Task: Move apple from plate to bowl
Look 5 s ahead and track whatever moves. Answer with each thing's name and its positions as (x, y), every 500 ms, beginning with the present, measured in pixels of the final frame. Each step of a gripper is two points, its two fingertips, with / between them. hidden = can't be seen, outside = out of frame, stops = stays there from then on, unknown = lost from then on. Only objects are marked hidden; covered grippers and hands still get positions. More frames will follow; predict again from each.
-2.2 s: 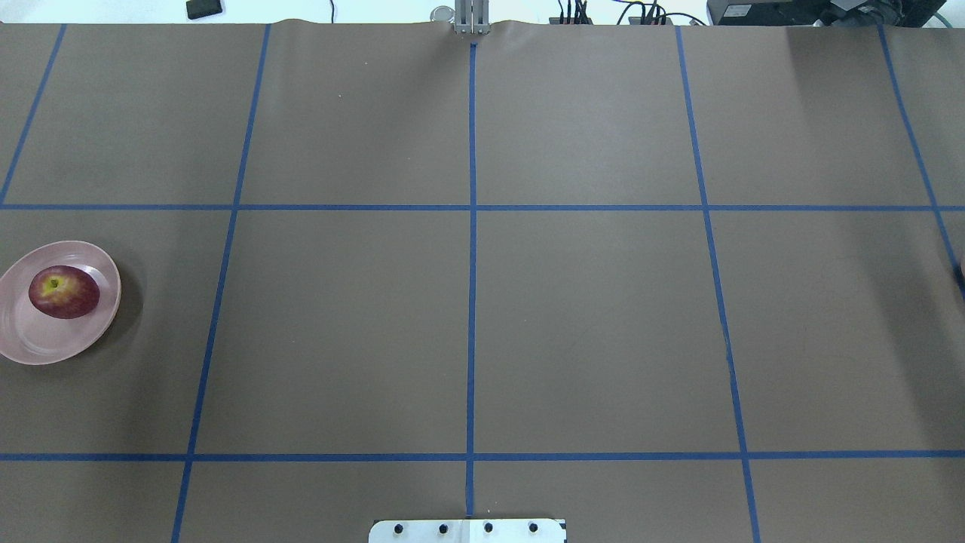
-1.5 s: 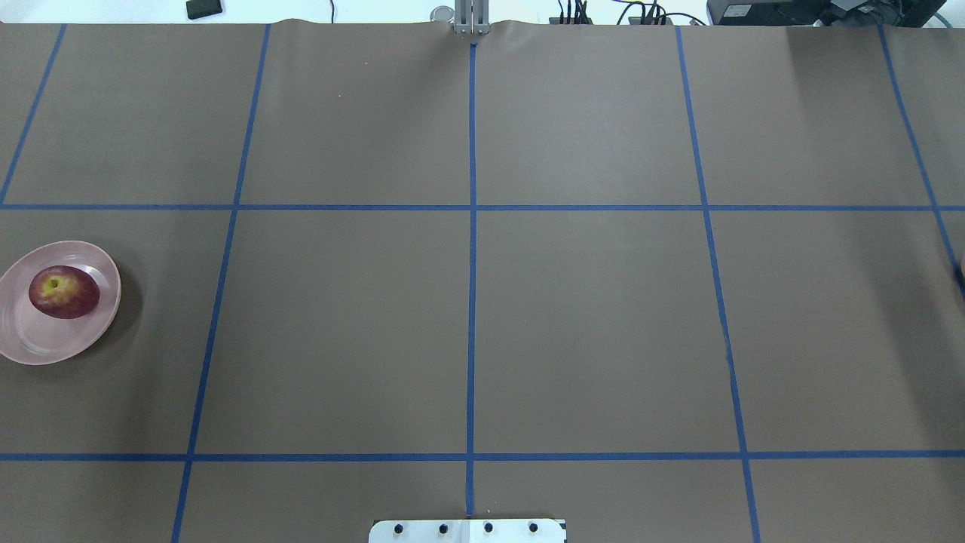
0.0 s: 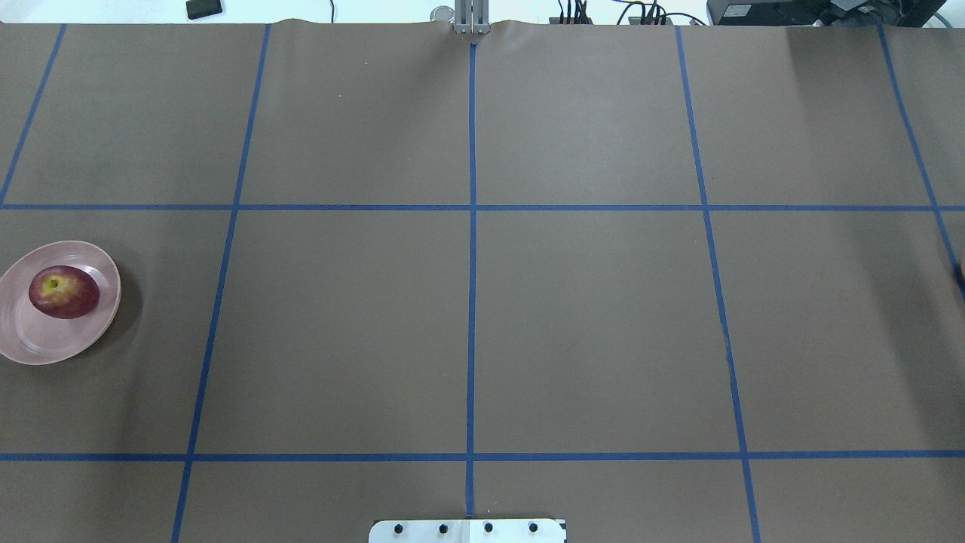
small pink bowl: hidden hidden hidden hidden hidden hidden hidden (955, 242) (921, 142) (724, 97) (553, 159)
robot's right gripper: outside outside outside outside outside outside outside outside (957, 152)/(958, 153) (750, 112)/(752, 112) (578, 174)/(580, 174)

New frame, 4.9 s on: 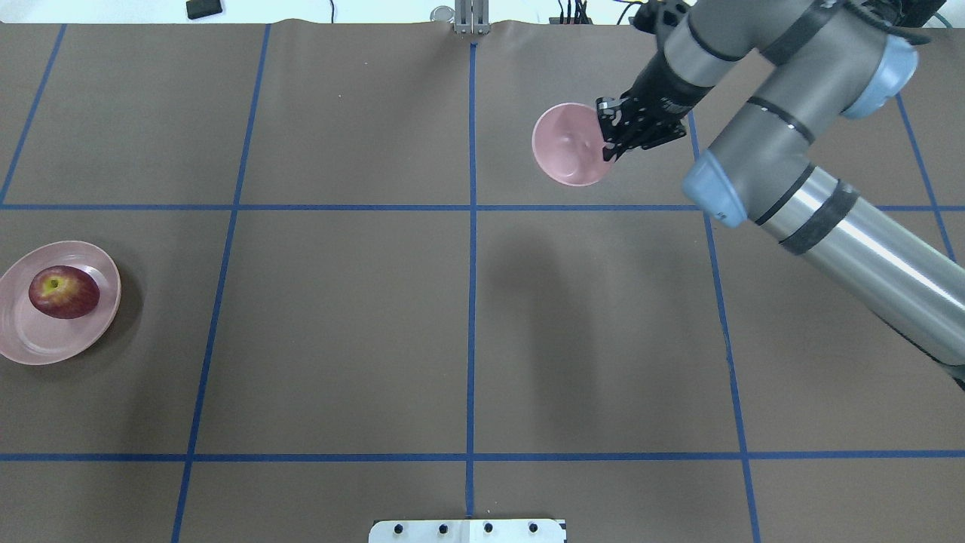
small pink bowl: (573, 145) (498, 201) (486, 212) (479, 220) (472, 227) stops
robot's left gripper: outside outside outside outside outside outside outside/(31, 205) (13, 244)/(75, 240) (26, 262)/(87, 259) (23, 271)/(83, 269) (24, 281)/(84, 279)
robot's right gripper: (606, 158)/(608, 159) (532, 208)/(535, 208) (512, 228)/(514, 228) (507, 234)/(510, 234) (491, 215)/(524, 217) (522, 163)/(577, 175) (613, 140)/(666, 152) (647, 139)/(699, 149) stops

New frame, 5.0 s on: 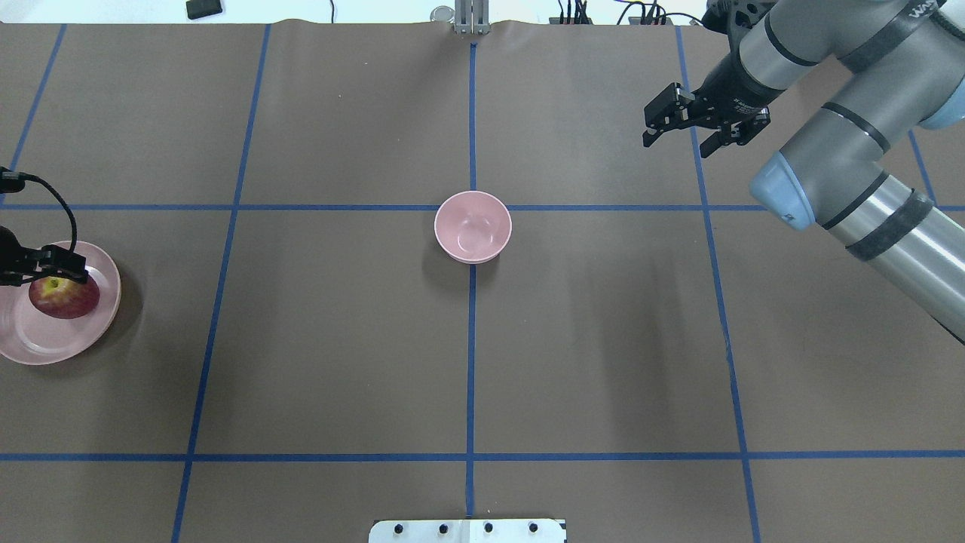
red apple: (63, 291) (63, 291) (64, 292) (74, 257) (118, 196) (280, 163) (413, 177) (451, 204) (473, 223) stops
robot's left gripper: (24, 281)/(84, 279) (32, 291)/(92, 291) (41, 301)/(98, 301) (35, 280)/(85, 277) (94, 197)/(149, 188) (265, 178)/(318, 160) (410, 187)/(457, 165) (447, 215)/(490, 196) (453, 238)/(497, 220) stops
robot's right gripper: (647, 143)/(699, 152) (649, 144)/(701, 154) (649, 145)/(702, 154) (661, 136)/(714, 147) (691, 129)/(742, 139) (773, 140)/(824, 143) (874, 172)/(924, 169) (905, 184)/(957, 181) (910, 180)/(962, 177) (914, 175)/outside (914, 173)/outside

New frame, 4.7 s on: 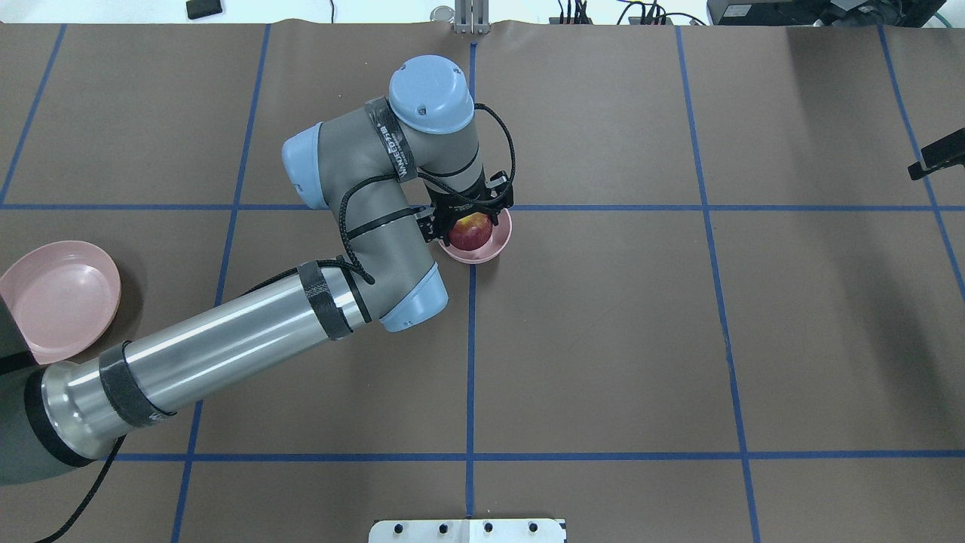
robot's left gripper: (449, 242)/(492, 225) (450, 242)/(493, 225) (453, 240)/(495, 222) (452, 239)/(494, 220) (456, 233)/(498, 212) (455, 229)/(504, 205) (406, 208)/(461, 190) (209, 162)/(272, 164) outside/(24, 142) outside outside
robot's right gripper: (914, 174)/outside (914, 172)/outside (913, 171)/(963, 168) (913, 171)/(963, 169) (913, 171)/(963, 168) (915, 170)/outside (928, 175)/outside (952, 194)/outside outside outside outside

